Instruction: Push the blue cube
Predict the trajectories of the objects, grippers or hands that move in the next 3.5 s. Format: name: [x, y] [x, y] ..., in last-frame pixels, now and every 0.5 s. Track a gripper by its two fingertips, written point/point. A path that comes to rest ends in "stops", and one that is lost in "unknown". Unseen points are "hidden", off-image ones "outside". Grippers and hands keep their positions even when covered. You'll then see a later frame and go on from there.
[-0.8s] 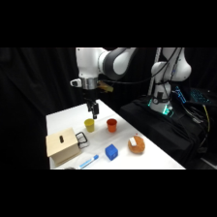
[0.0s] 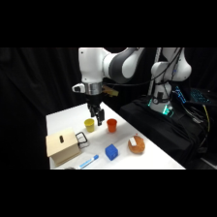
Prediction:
robot gripper: [93, 117]/[100, 125] [99, 128]/[104, 134] [106, 139]/[109, 143] [111, 148]/[112, 150] [109, 147]/[110, 149] [106, 144]/[108, 146] [99, 133]/[105, 139] [93, 125]/[104, 137]

